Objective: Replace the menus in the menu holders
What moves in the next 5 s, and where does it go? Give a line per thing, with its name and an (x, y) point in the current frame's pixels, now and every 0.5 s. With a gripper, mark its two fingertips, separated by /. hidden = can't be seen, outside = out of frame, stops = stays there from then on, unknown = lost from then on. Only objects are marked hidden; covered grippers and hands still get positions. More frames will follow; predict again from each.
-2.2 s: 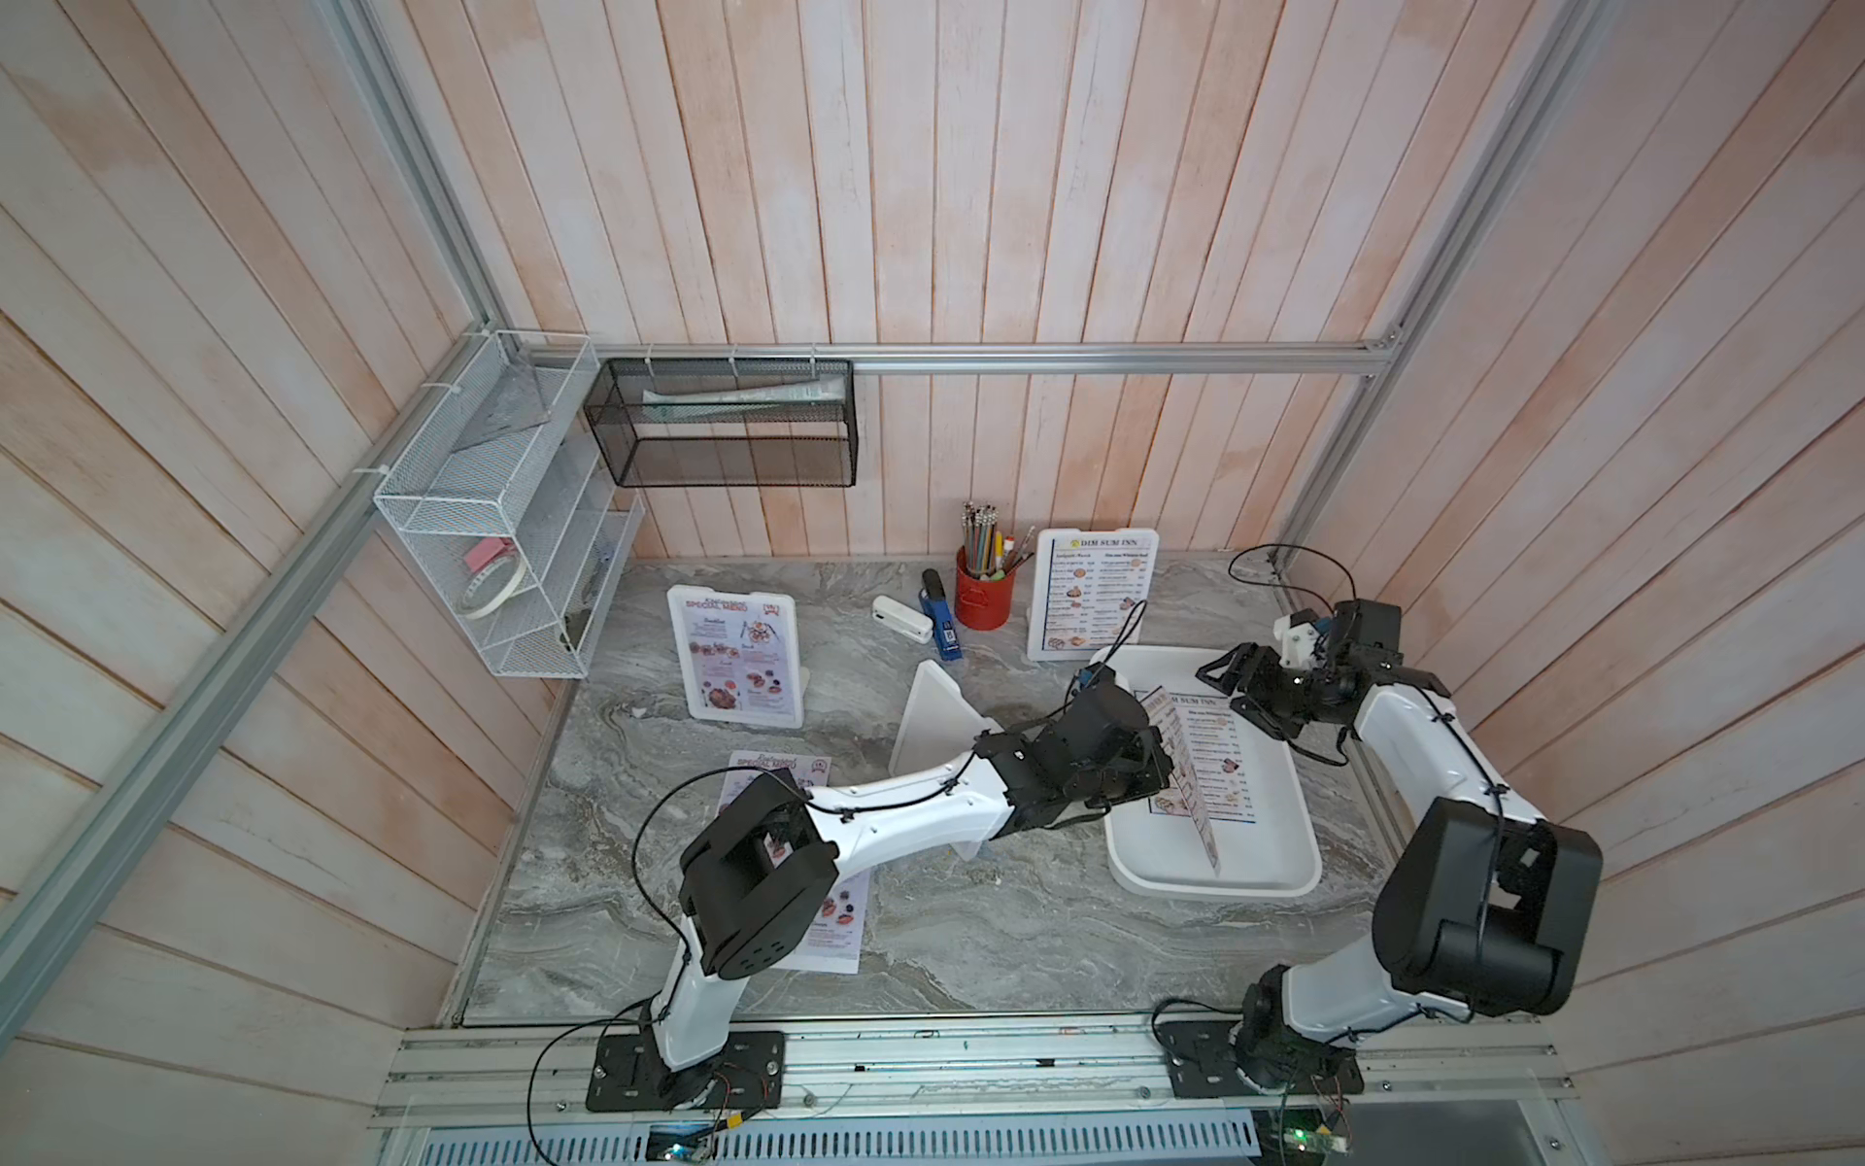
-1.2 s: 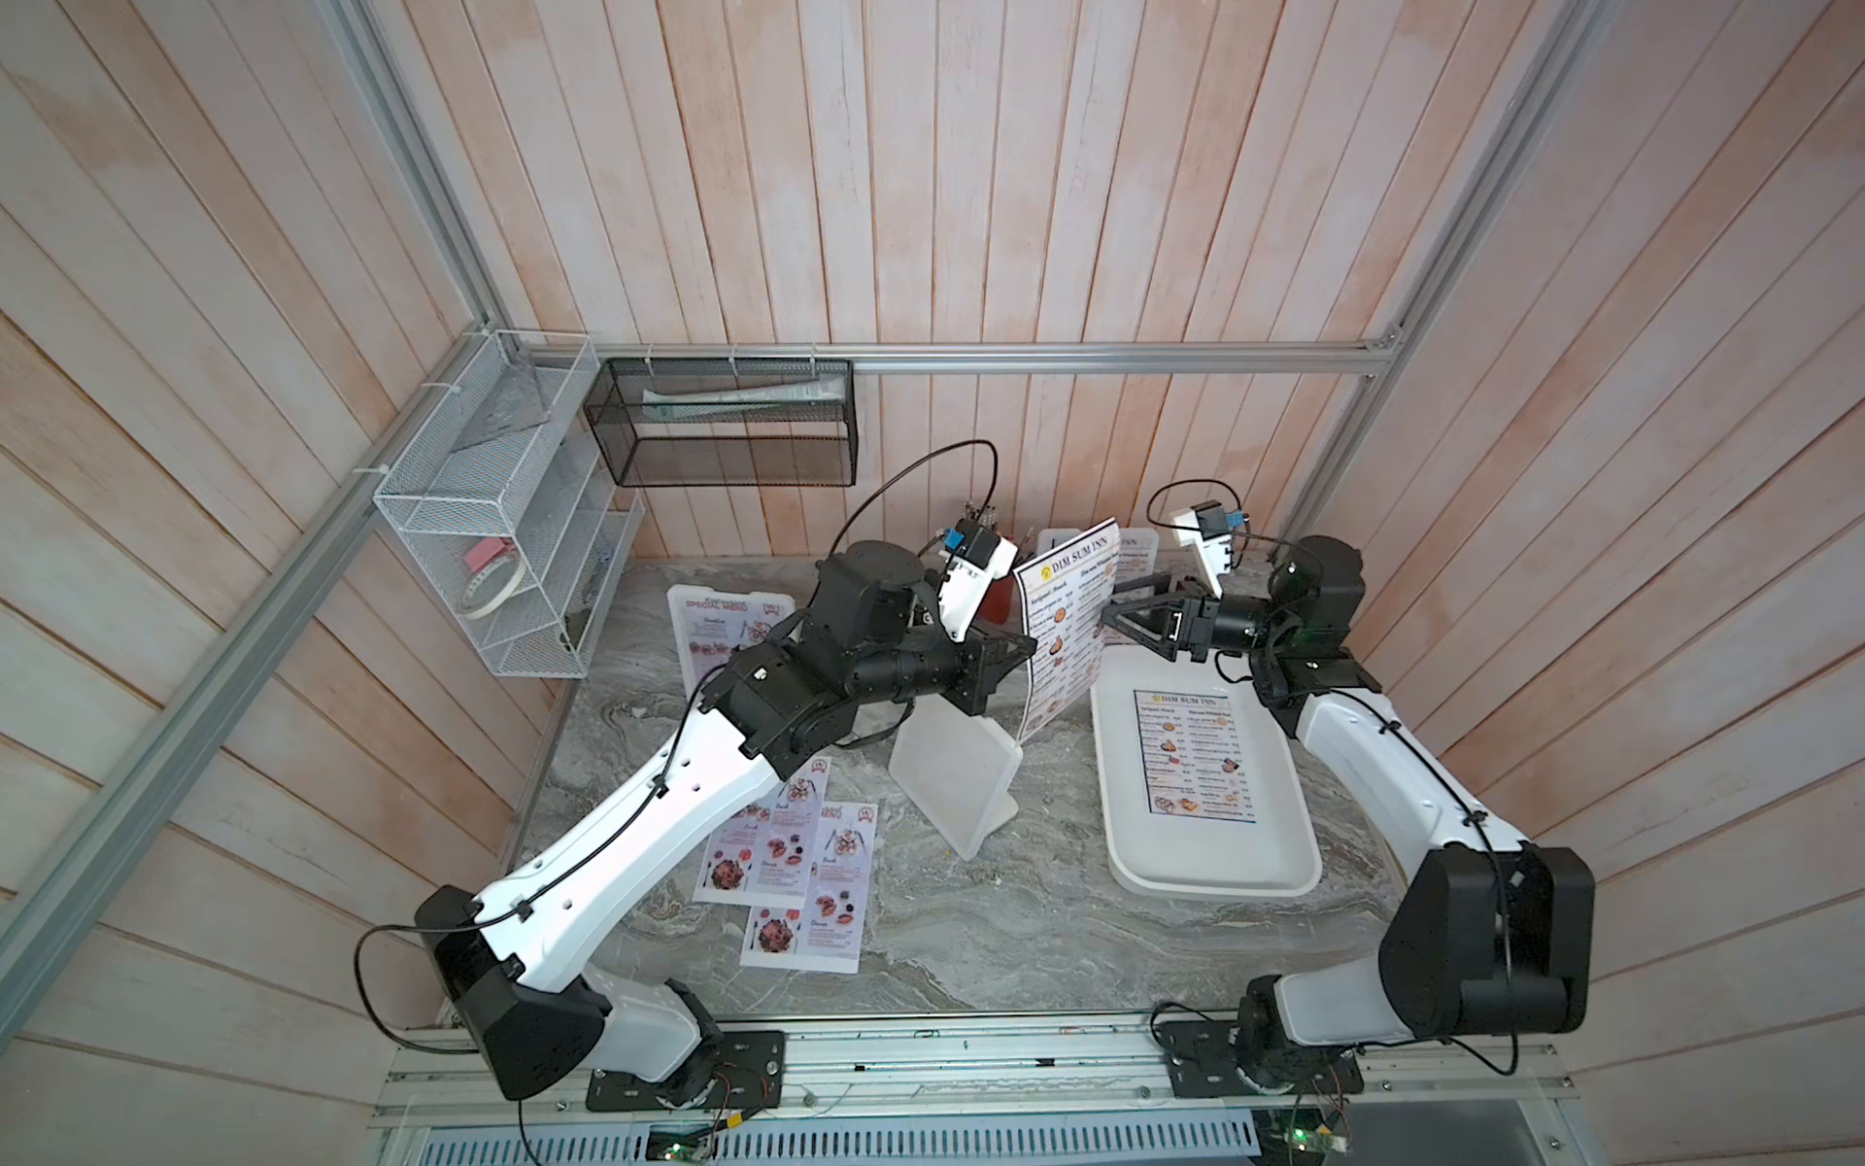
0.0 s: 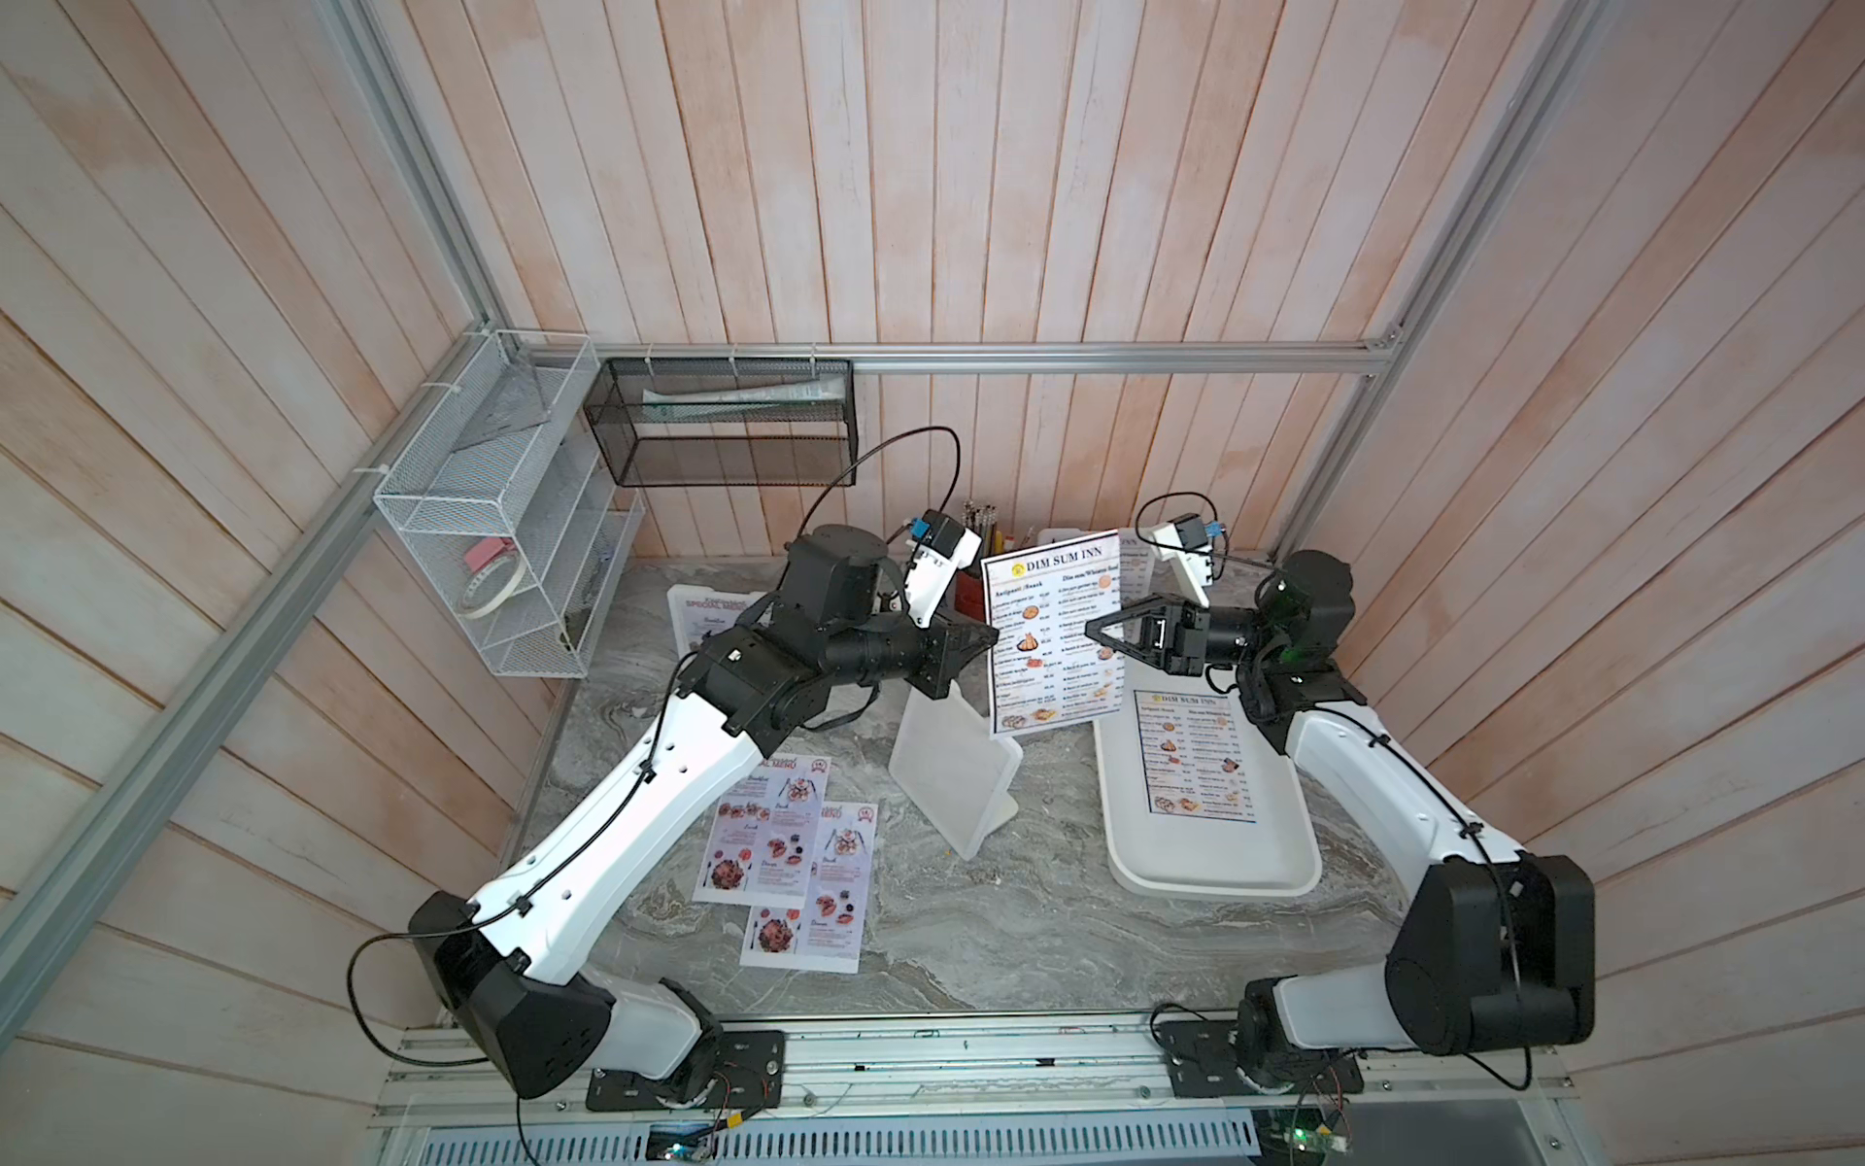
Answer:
dim sum menu sheet: (1055, 633) (1057, 620) (1048, 614) (1027, 612) (1018, 617) (1034, 631) (1043, 647) (1040, 659) (1040, 653) (1052, 648) (1058, 650)
robot's left gripper: (995, 636)/(996, 636) (967, 614)/(1001, 627) (861, 681)/(893, 675) (883, 715)/(910, 710) (887, 711)/(920, 705) (872, 714)/(916, 707) (856, 707)/(903, 699) stops
robot's right gripper: (1087, 629)/(1085, 628) (1092, 625)/(1092, 624) (1055, 600)/(1056, 600) (1050, 599)/(1051, 599) (1032, 608)/(1032, 608) (1049, 615)/(1050, 615) (1060, 636)/(1061, 636) stops

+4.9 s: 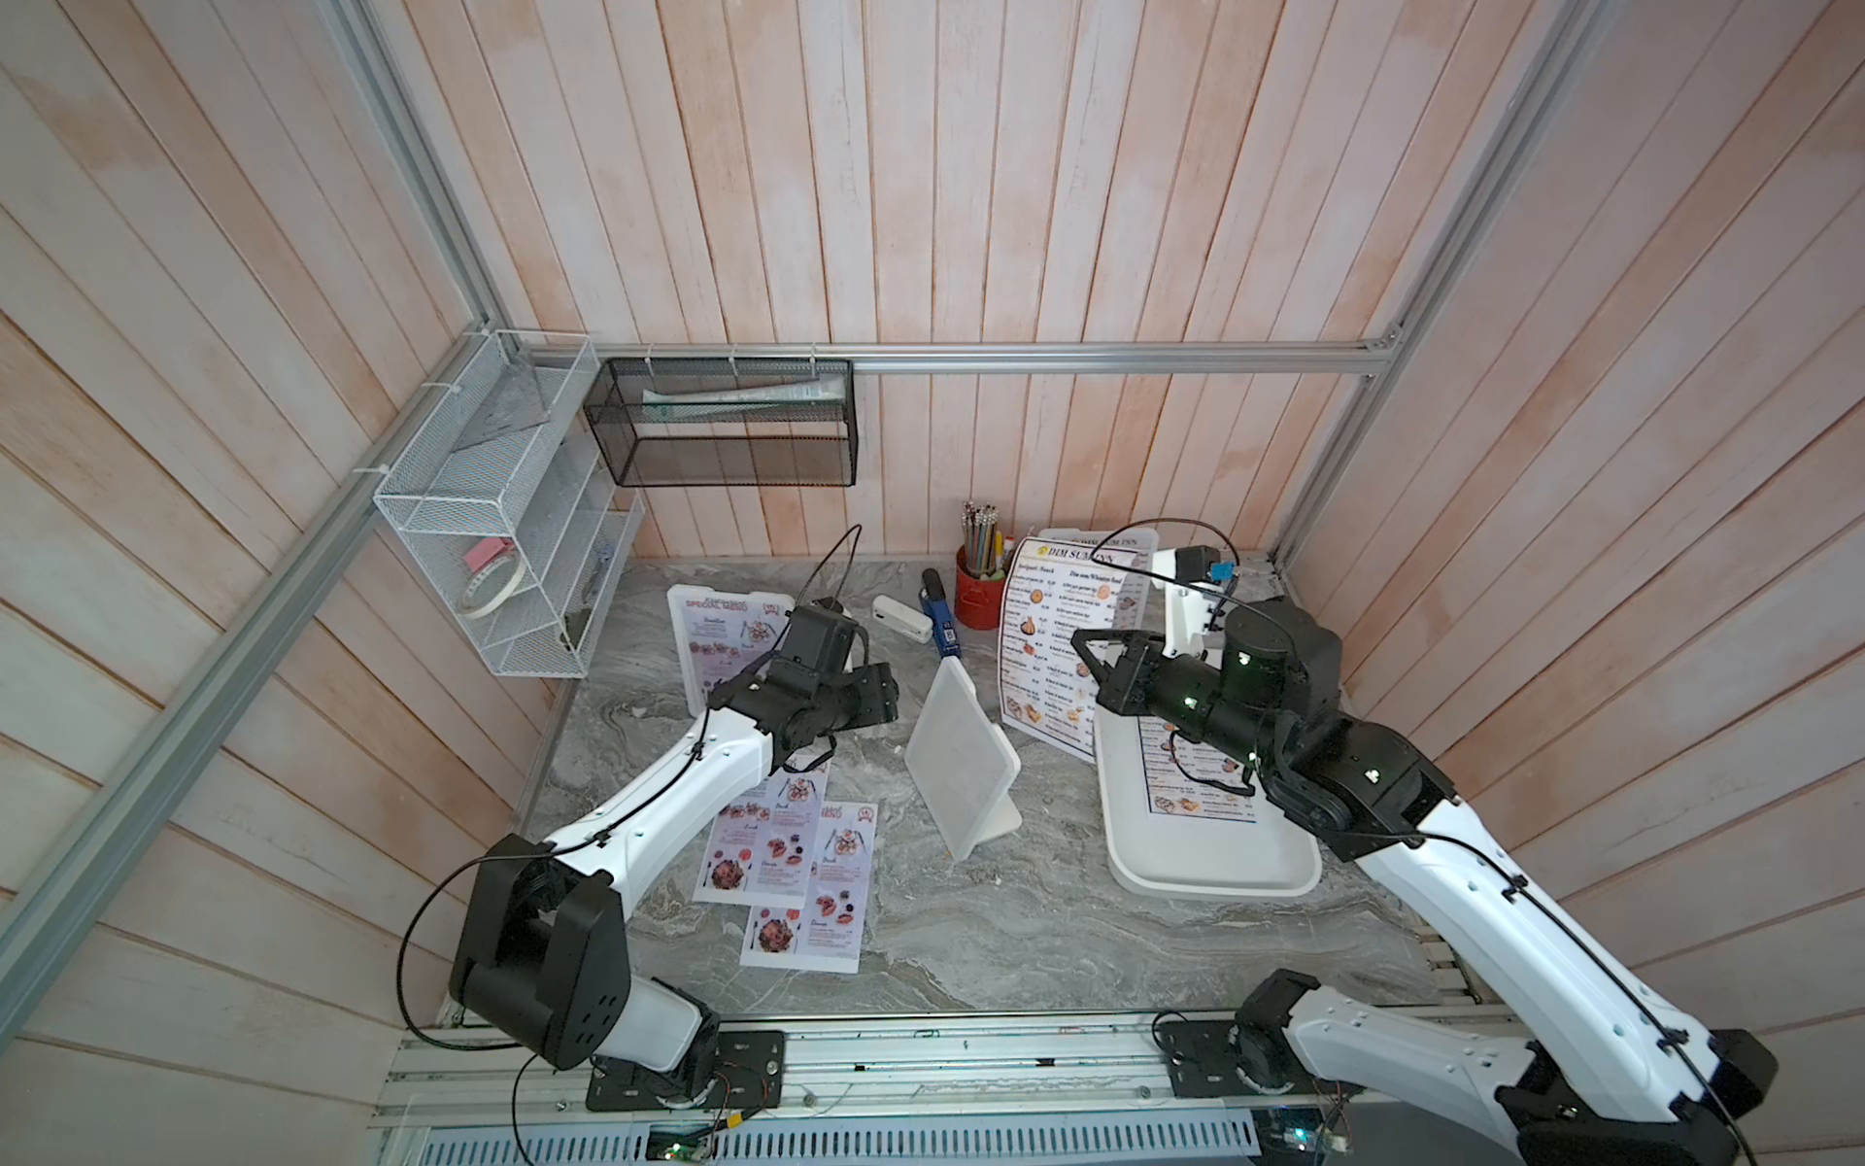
dim sum menu sheet: (1061, 644) (1054, 655) (1049, 662) (1040, 664) (1025, 654) (1009, 645) (995, 642) stops
robot's right gripper: (1075, 636)/(1075, 637) (1071, 644)/(1071, 644) (1071, 649)/(1072, 649) (1058, 659)/(1059, 659) (1044, 657)/(1044, 657) (1018, 646)/(1019, 646) (1007, 642)/(1008, 642) (1014, 654)/(1016, 654) stops

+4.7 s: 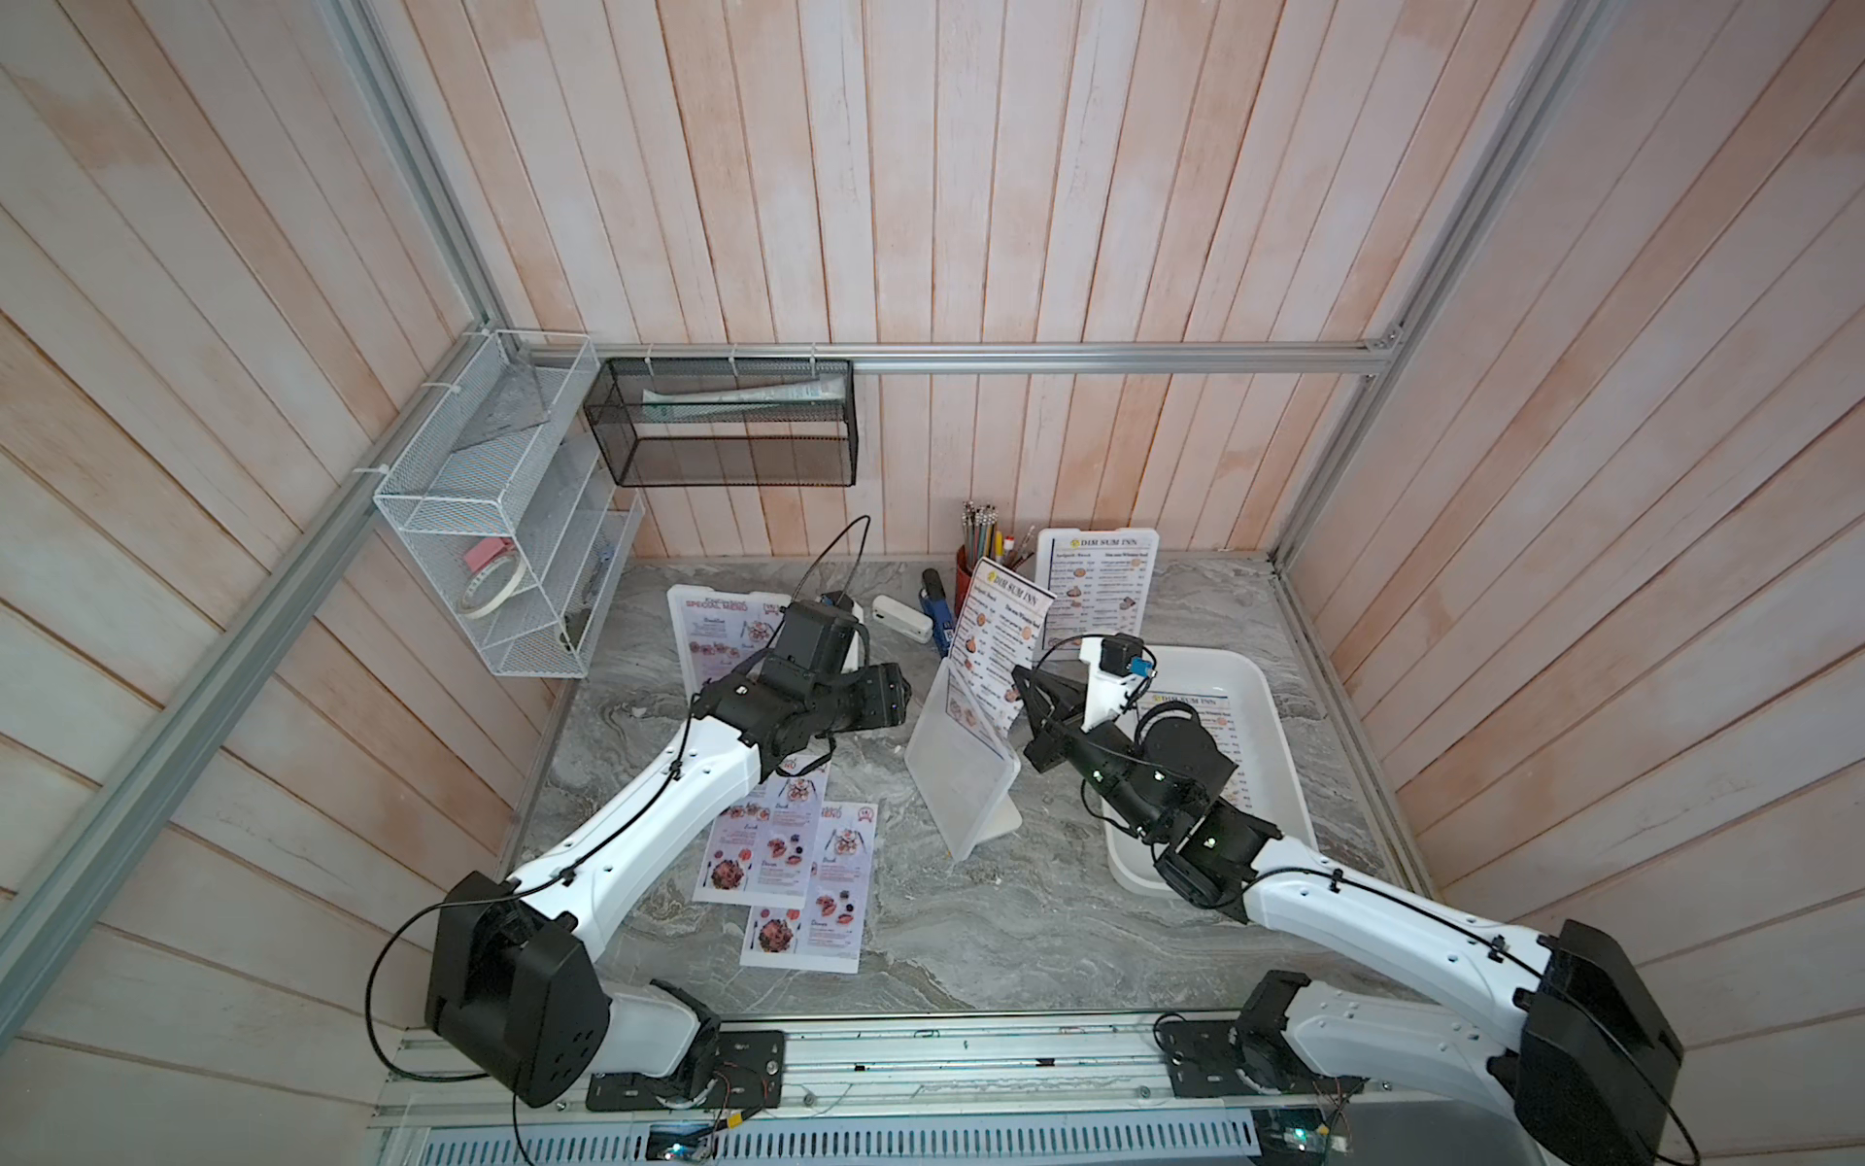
dim sum menu sheet: (994, 656) (997, 650) (999, 647) (1001, 644) (1002, 641) (998, 653) (1001, 656) (1000, 673) (997, 703) stops
robot's right gripper: (1016, 669)/(1016, 668) (1019, 670)/(1019, 670) (1025, 669)/(1025, 668) (1026, 673)/(1027, 673) (1024, 671)/(1025, 671) (1018, 681)/(1024, 678) (1017, 693)/(1020, 691) (1025, 695)/(1030, 693) (1123, 649)/(1136, 656) (1083, 701)/(1091, 726) (1077, 696)/(1080, 724)

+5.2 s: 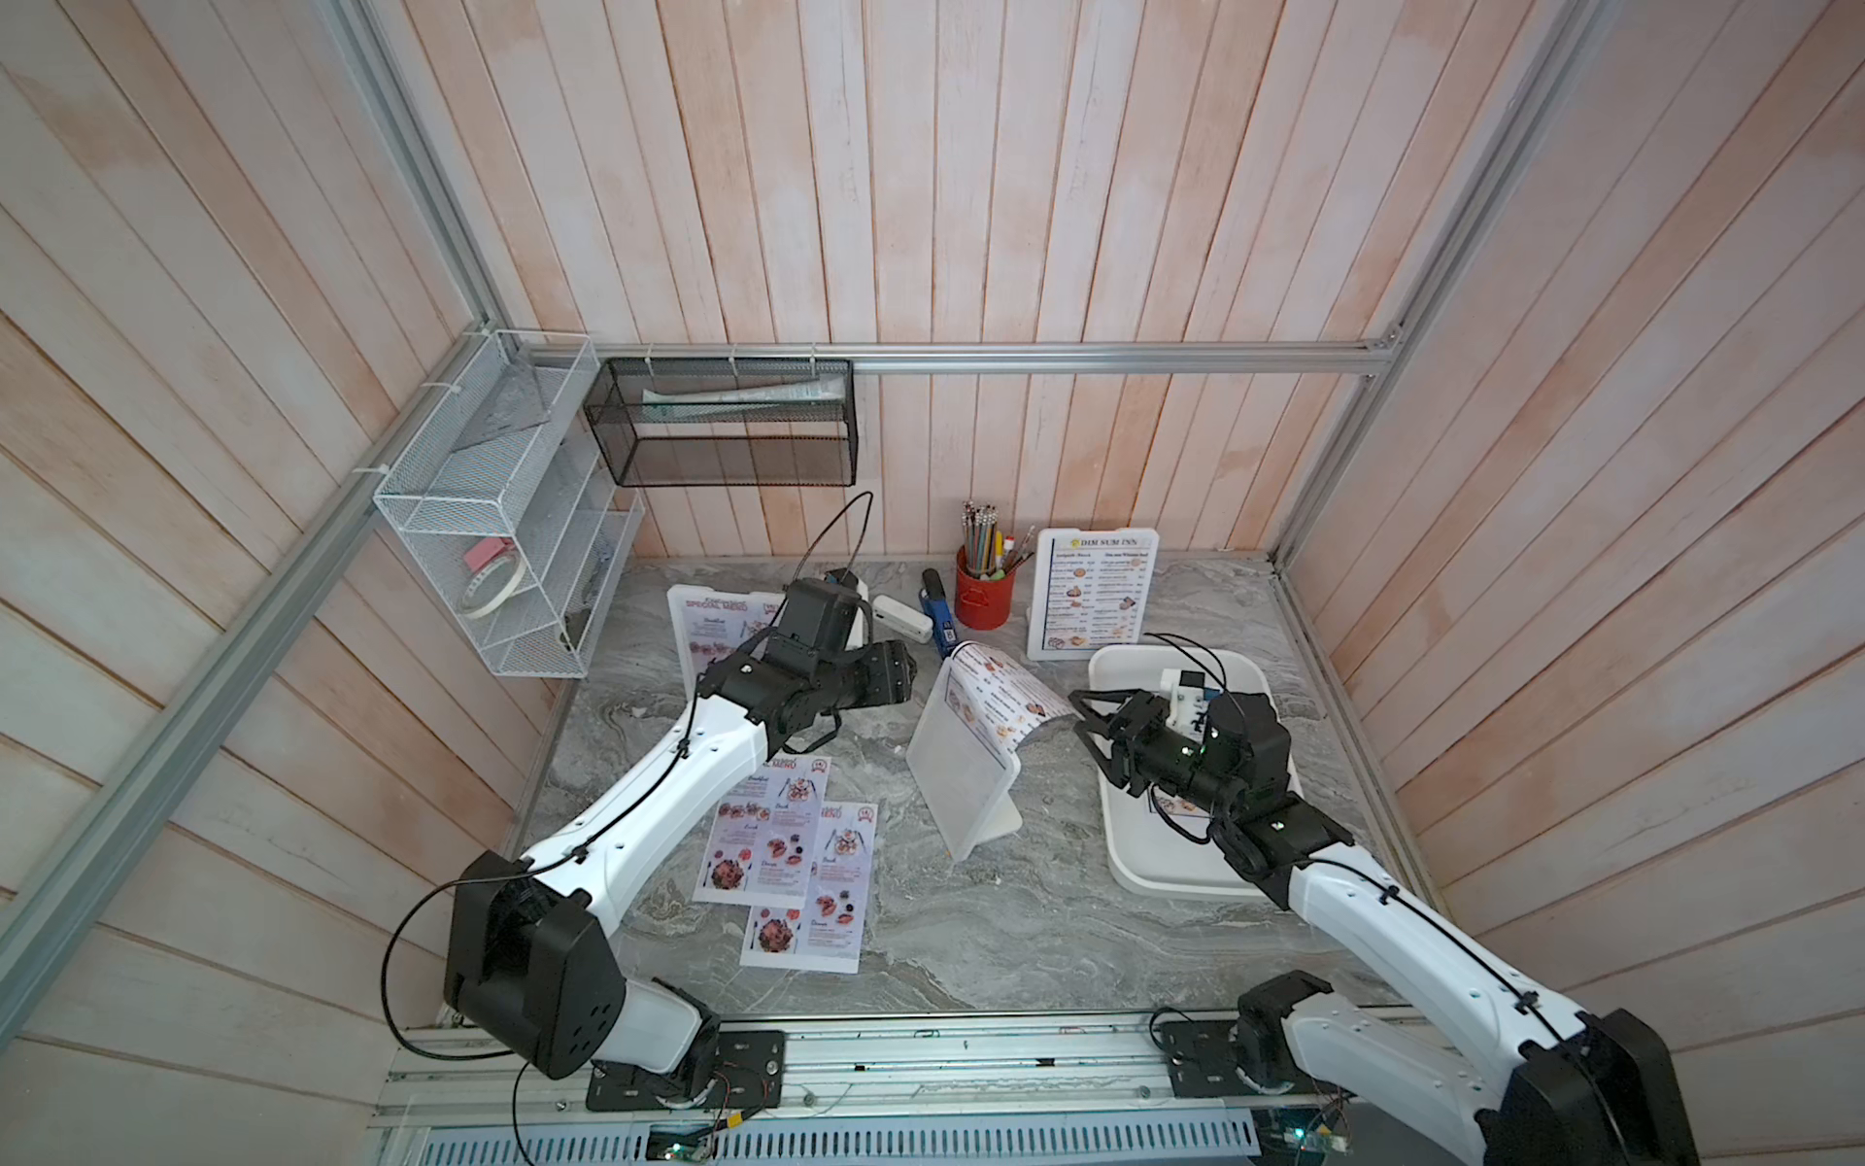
dim sum menu sheet: (997, 705) (997, 703) (1004, 690) (1008, 680) (1008, 675) (1008, 669) (999, 677) (987, 698) (980, 712) (977, 724) (970, 737)
robot's left gripper: (864, 674)/(915, 668) (863, 676)/(914, 670) (861, 679)/(912, 673) (861, 675)/(912, 669) (862, 671)/(913, 665) (862, 671)/(913, 665) (860, 668)/(912, 663) (855, 652)/(908, 647) (894, 624)/(955, 628) (937, 624)/(1010, 637) (954, 654)/(1022, 678)
robot's right gripper: (1073, 695)/(1077, 724) (1064, 684)/(1067, 714) (1073, 657)/(1077, 683) (1078, 643)/(1079, 651) (1075, 636)/(1075, 638) (1071, 622)/(1071, 623) (1033, 644)/(1036, 644) (1010, 683)/(1018, 683) (1018, 680)/(1036, 679) (1045, 650)/(1070, 649) (1054, 652)/(1079, 654)

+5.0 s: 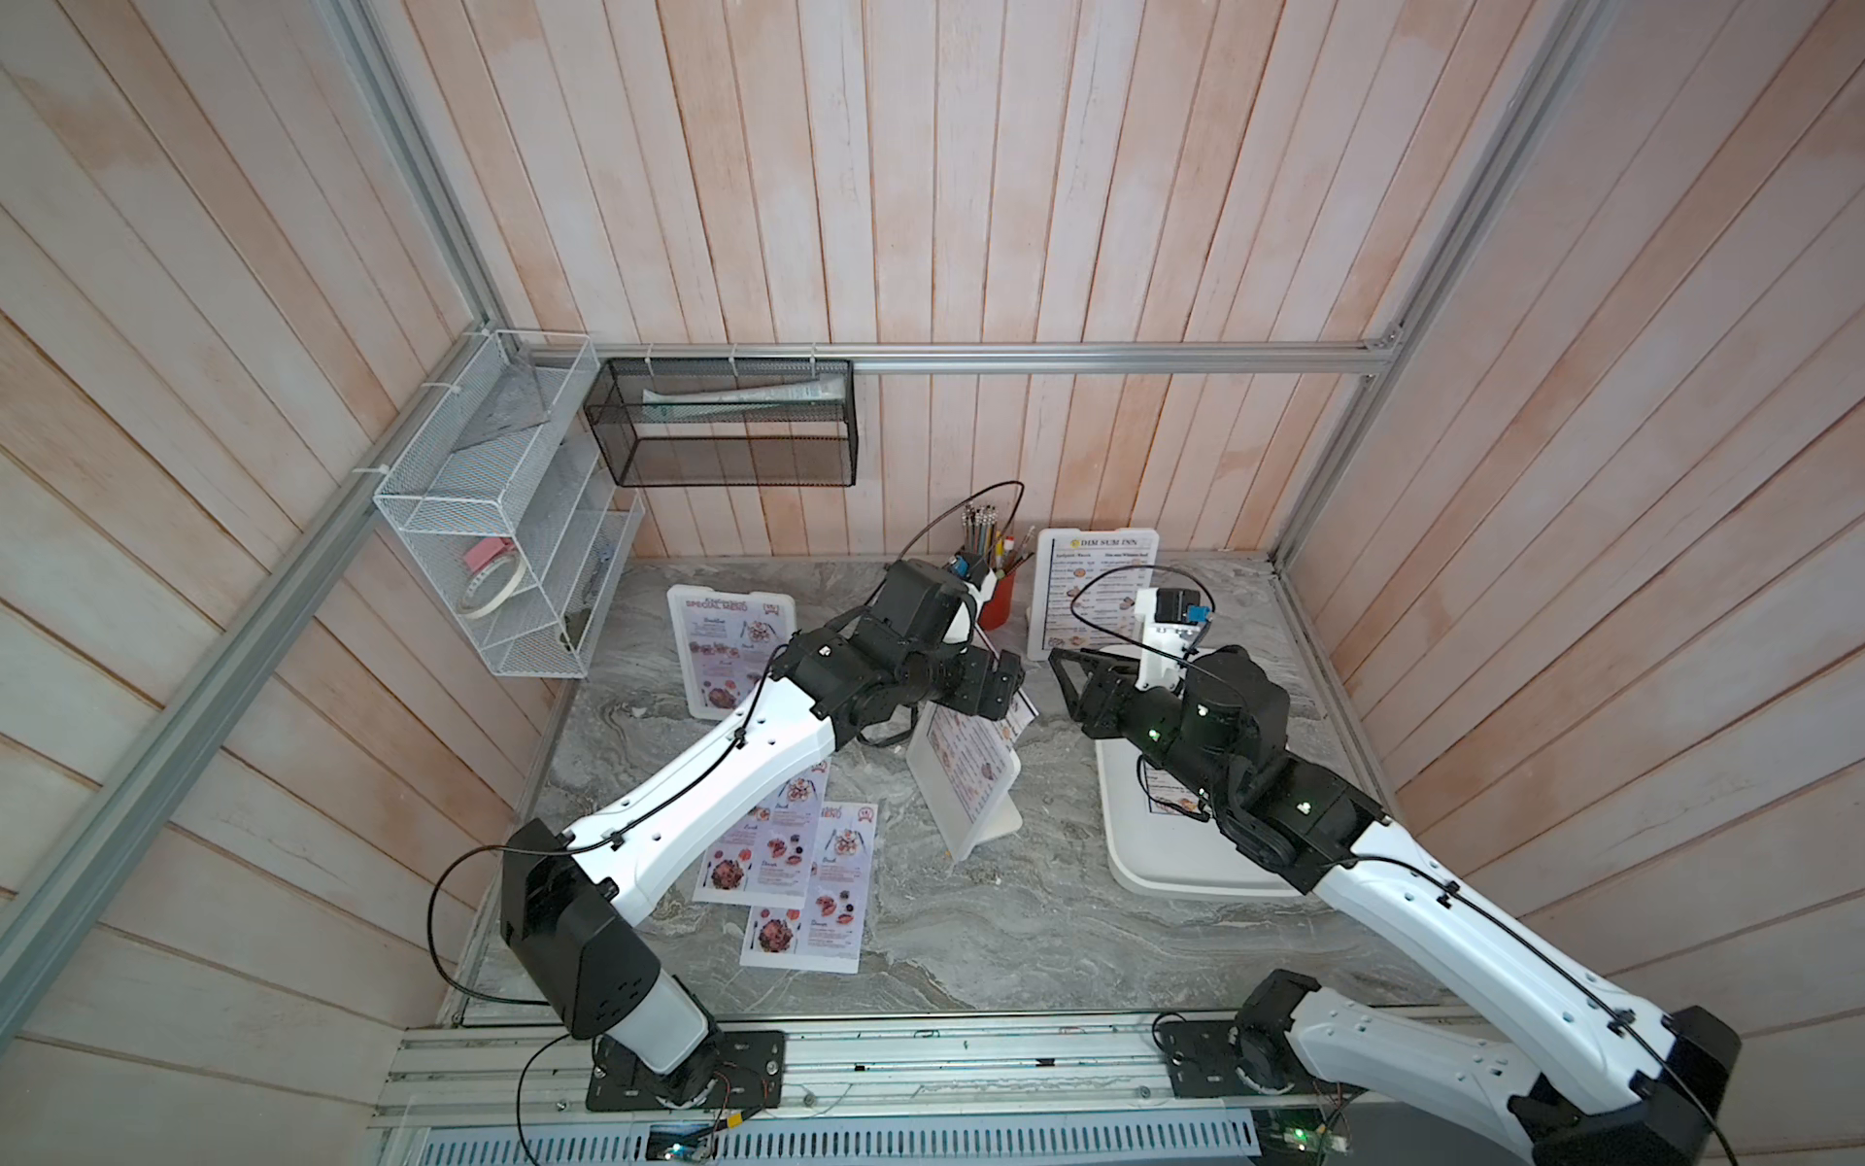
robot's left gripper: (954, 654)/(1022, 678) (942, 684)/(1012, 712) (934, 659)/(1007, 679) (928, 675)/(999, 693) (917, 682)/(987, 700) (914, 667)/(985, 683) (822, 737)/(893, 731) (808, 748)/(879, 737) stops
robot's right gripper: (1054, 652)/(1079, 654) (1039, 650)/(1063, 652) (1048, 652)/(1073, 658) (1059, 662)/(1083, 670) (1057, 663)/(1082, 670) (1043, 668)/(1058, 672) (997, 672)/(999, 672) (977, 683)/(979, 683) (978, 688)/(982, 688) (986, 674)/(989, 674) (988, 689)/(990, 688)

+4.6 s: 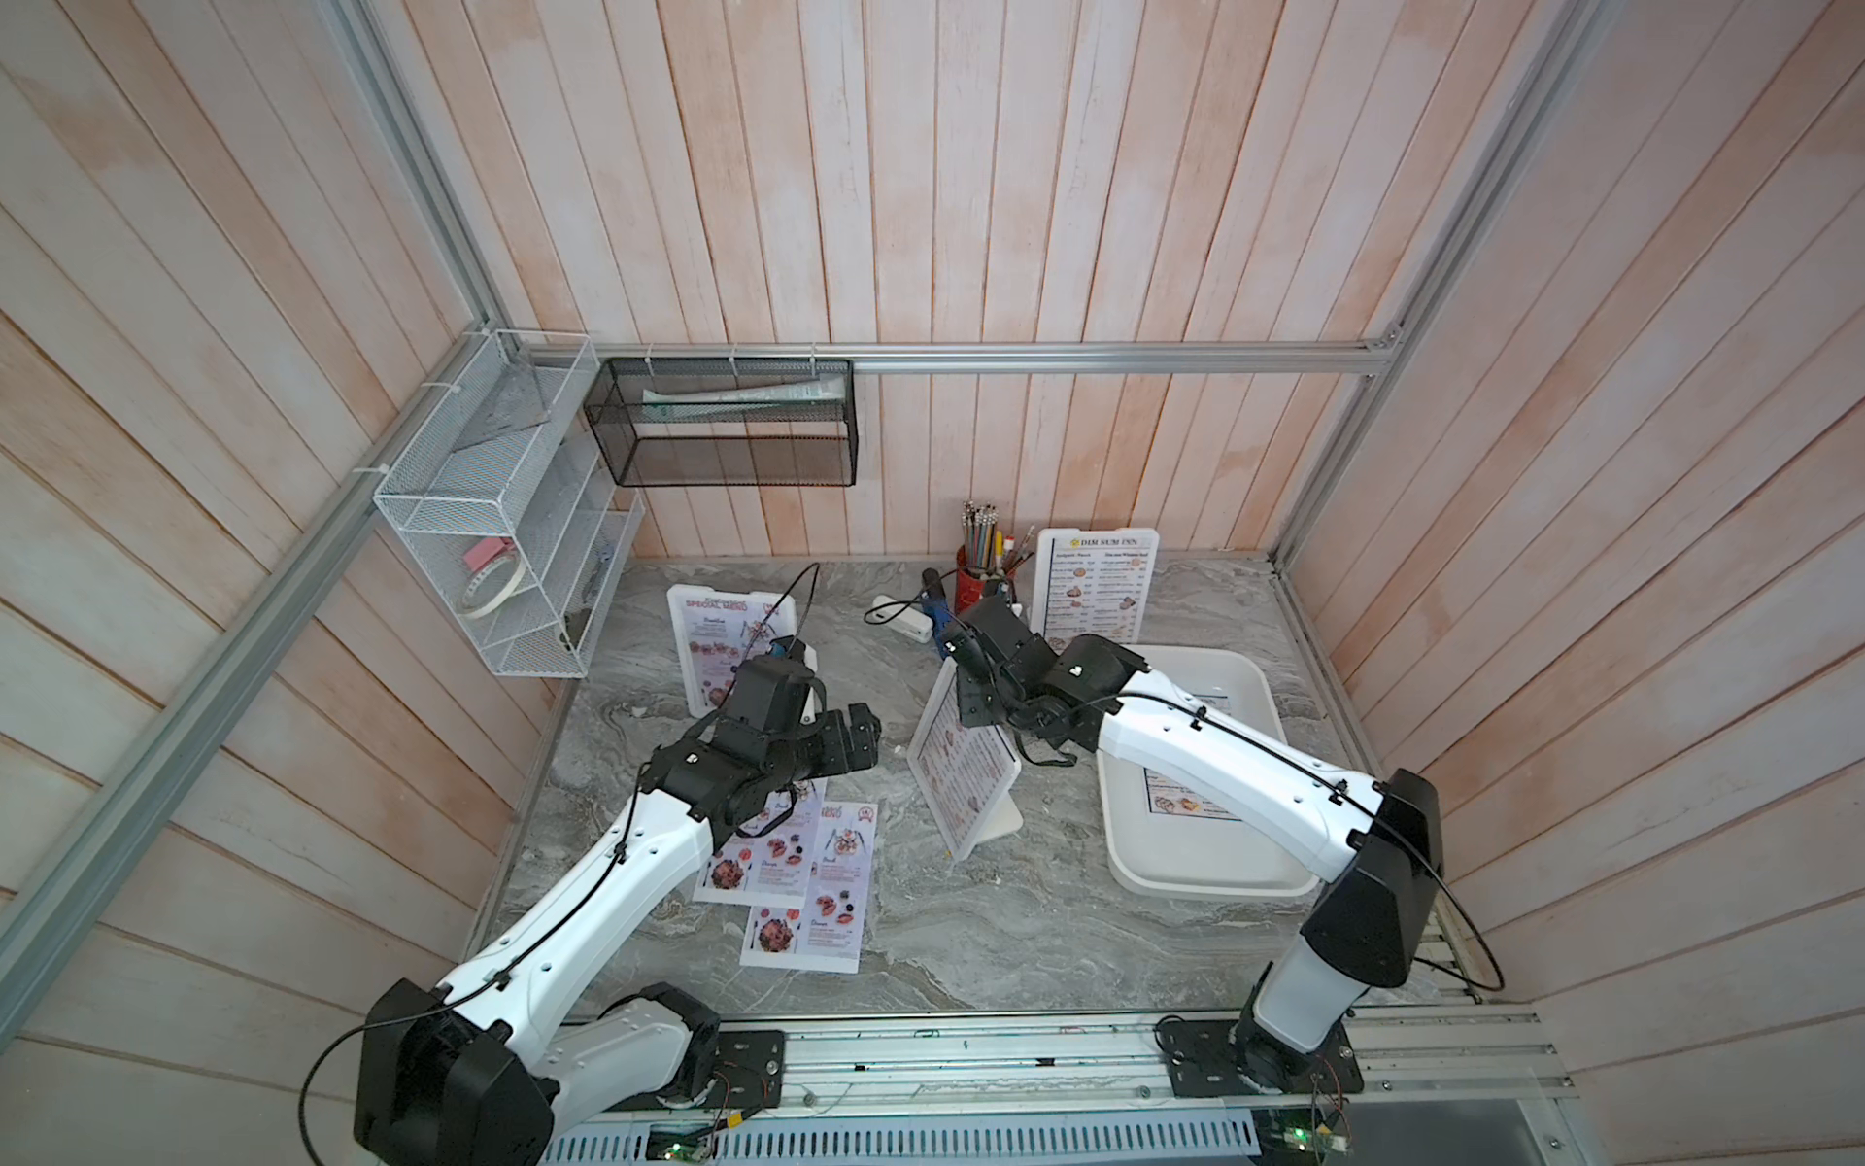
dim sum menu sheet: (962, 758) (962, 758) (962, 758) (965, 752) (970, 743) (975, 734) (975, 718) (974, 701) (971, 678) (966, 651) (965, 644)
clear acrylic menu holder: (962, 758) (962, 758) (962, 758) (965, 752) (970, 743) (975, 734) (975, 718) (974, 701) (971, 678) (966, 651) (965, 644)
robot's left gripper: (807, 738)/(878, 727) (803, 738)/(873, 726) (799, 725)/(870, 713) (795, 721)/(867, 709) (796, 717)/(867, 704) (795, 716)/(867, 704) (795, 716)/(866, 704) (790, 720)/(863, 709) (793, 724)/(865, 713) (778, 711)/(851, 698) (728, 701)/(801, 677)
robot's right gripper: (987, 683)/(990, 683) (988, 685)/(990, 685) (977, 670)/(1006, 668) (970, 786)/(994, 783) (972, 788)/(989, 787) (999, 711)/(1028, 713) (948, 757)/(992, 760) (952, 737)/(993, 744) (951, 712)/(989, 719) (945, 693)/(982, 699) (913, 705)/(949, 703)

